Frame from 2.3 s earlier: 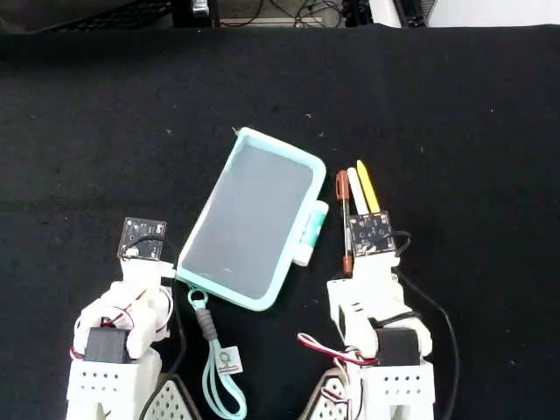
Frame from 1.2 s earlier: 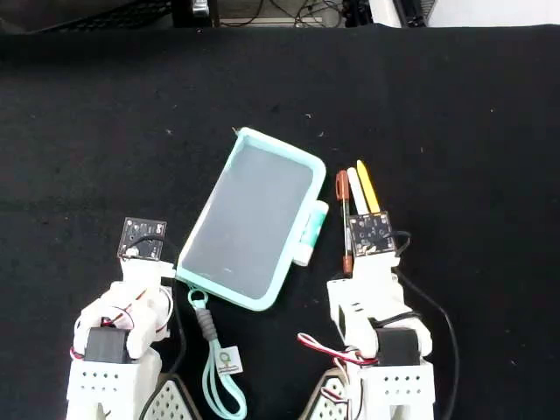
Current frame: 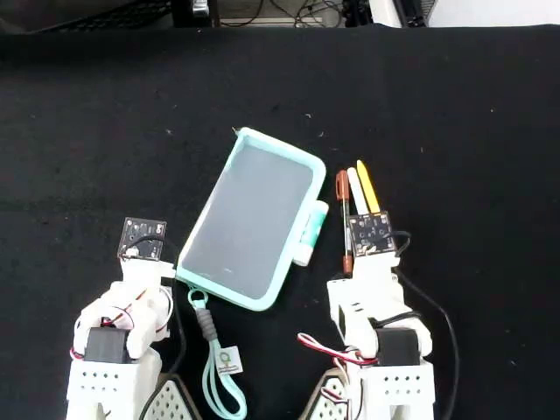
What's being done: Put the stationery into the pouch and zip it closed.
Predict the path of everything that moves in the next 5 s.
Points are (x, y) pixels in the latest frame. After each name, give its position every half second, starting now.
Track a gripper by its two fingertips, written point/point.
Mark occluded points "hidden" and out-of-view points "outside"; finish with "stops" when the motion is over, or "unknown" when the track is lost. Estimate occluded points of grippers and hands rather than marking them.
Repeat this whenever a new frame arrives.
left gripper: (143, 255)/(150, 255) (143, 255)/(150, 255) (117, 257)/(124, 257) (86, 261)/(93, 259) (79, 263)/(86, 260) stops
right gripper: (360, 249)/(367, 249) (312, 268)/(319, 265) (300, 273)/(312, 265) (296, 274)/(314, 261) (279, 282)/(297, 266) (259, 292)/(276, 273) (233, 311)/(248, 288) (211, 344)/(220, 317) (205, 345)/(213, 318) (203, 342)/(213, 318) (203, 338)/(212, 318)

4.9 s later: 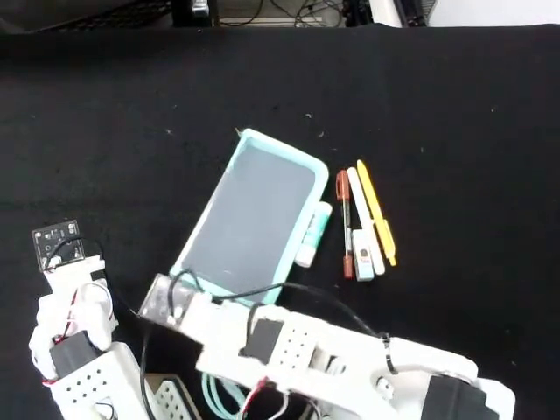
mint-trimmed translucent zip pouch: (250, 220) (250, 220) (251, 217) (252, 213) (251, 209) (251, 208) (248, 199) (248, 199) (248, 199) (252, 200) (260, 197)
right gripper: (202, 339)/(213, 317) (206, 333)/(212, 323) (223, 323)/(230, 314) (242, 306)/(255, 293) (262, 288)/(283, 266) (215, 321)/(229, 294) (195, 318)/(207, 290) (194, 314)/(205, 294) (194, 310)/(203, 298) (222, 298)/(230, 290) (251, 289)/(262, 277)

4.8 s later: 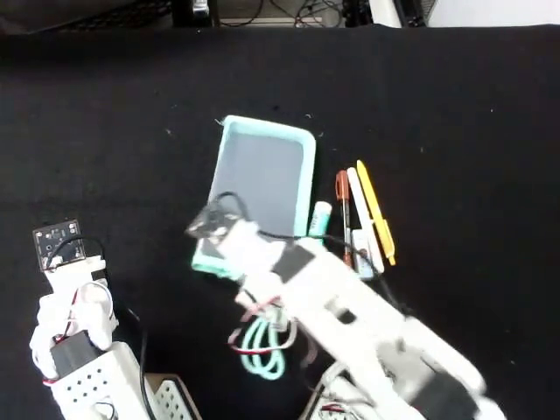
mint-trimmed translucent zip pouch: (256, 200) (264, 192) (266, 190) (266, 186) (267, 181) (276, 189) (267, 188) (227, 191) (188, 194) (206, 180) (211, 204)
green and white glue stick: (316, 234) (325, 237) (326, 237) (326, 237) (326, 237) (334, 238) (333, 238) hidden hidden hidden hidden
left gripper: (76, 265)/(83, 262) (76, 265)/(83, 262) (76, 265)/(83, 262) (76, 265)/(83, 262) (76, 265)/(83, 262) (76, 265)/(83, 262) (88, 204)/(105, 199) (107, 200)/(125, 195) (126, 196)/(145, 192) (96, 177)/(114, 171) (84, 182)/(111, 176)
right gripper: (250, 288)/(258, 280) (253, 292)/(269, 271) (245, 294)/(263, 271) (245, 289)/(259, 272) (248, 282)/(257, 272) (251, 275)/(260, 266) (227, 243)/(238, 231) (199, 199)/(209, 185) (171, 156)/(180, 139) (193, 152)/(204, 136) (200, 187)/(206, 169)

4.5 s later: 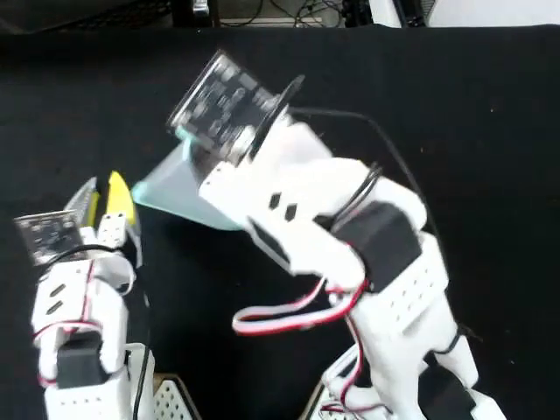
mint-trimmed translucent zip pouch: (206, 180) (211, 204) (217, 229) (223, 244) (226, 253) (226, 261) (222, 251) (220, 245) (217, 239) stops
left gripper: (96, 177)/(114, 171) (84, 182)/(111, 176) (71, 187)/(108, 181) (86, 193)/(130, 193) (123, 200)/(170, 205) (129, 213)/(175, 216) (129, 229)/(176, 233) (131, 227)/(178, 232) (133, 224)/(180, 230) (133, 223)/(180, 228) (132, 223)/(179, 225)
right gripper: (193, 152)/(204, 136) (200, 187)/(206, 169) (207, 221)/(207, 201) (211, 241)/(208, 221) (214, 249)/(212, 228) (216, 254)/(215, 232) (211, 240)/(210, 216) (207, 224)/(207, 202) (202, 208)/(204, 187) (203, 200)/(207, 180) (206, 194)/(210, 174)

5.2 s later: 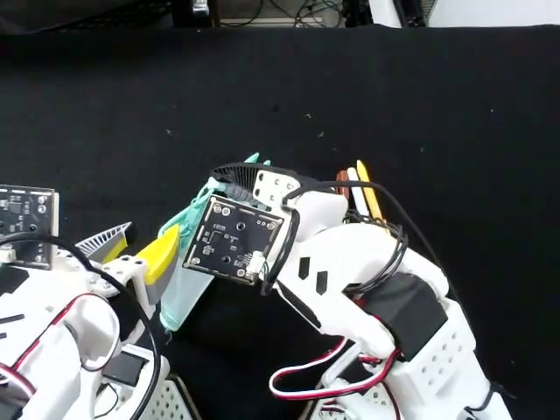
mint-trimmed translucent zip pouch: (214, 239) (216, 239) (217, 238) (216, 238) (213, 237) (211, 236) (207, 233) (204, 231) (175, 223) (157, 215) (158, 212)
left gripper: (132, 222)/(178, 224) (126, 221)/(176, 224) (120, 220)/(174, 223) (135, 206)/(186, 208) (143, 202)/(193, 202) (131, 205)/(182, 204) (131, 201)/(168, 201) (143, 195)/(155, 200) (114, 194)/(123, 200) (97, 182)/(105, 188) (97, 175)/(105, 181)
right gripper: (207, 192)/(212, 172) (207, 189)/(212, 168) (206, 187)/(212, 164) (206, 186)/(212, 163) (206, 186)/(212, 163) (210, 182)/(215, 160) stops

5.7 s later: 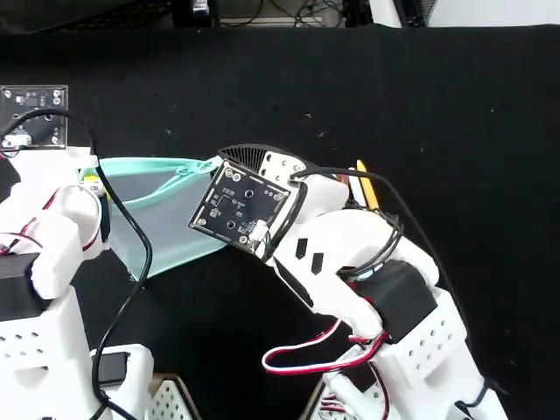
mint-trimmed translucent zip pouch: (160, 210) (152, 201) stops
green and white glue stick: hidden hidden hidden hidden hidden (331, 240) (328, 241) (322, 248) (308, 272) hidden hidden
left gripper: (95, 174)/(102, 180) (86, 173)/(94, 179) (82, 175)/(90, 181) (82, 175)/(90, 181) (82, 175)/(90, 181) (82, 175)/(90, 181) (82, 175)/(90, 181) (82, 175)/(90, 181) (82, 175)/(90, 181) stops
right gripper: (213, 172)/(218, 151) (213, 171)/(221, 143) (216, 148)/(251, 103) (253, 174)/(283, 143) (289, 199)/(315, 183) (318, 220)/(339, 215) (315, 223)/(335, 218) (308, 233)/(326, 226) (287, 259)/(302, 247) (289, 241)/(305, 230) (291, 223)/(307, 213)

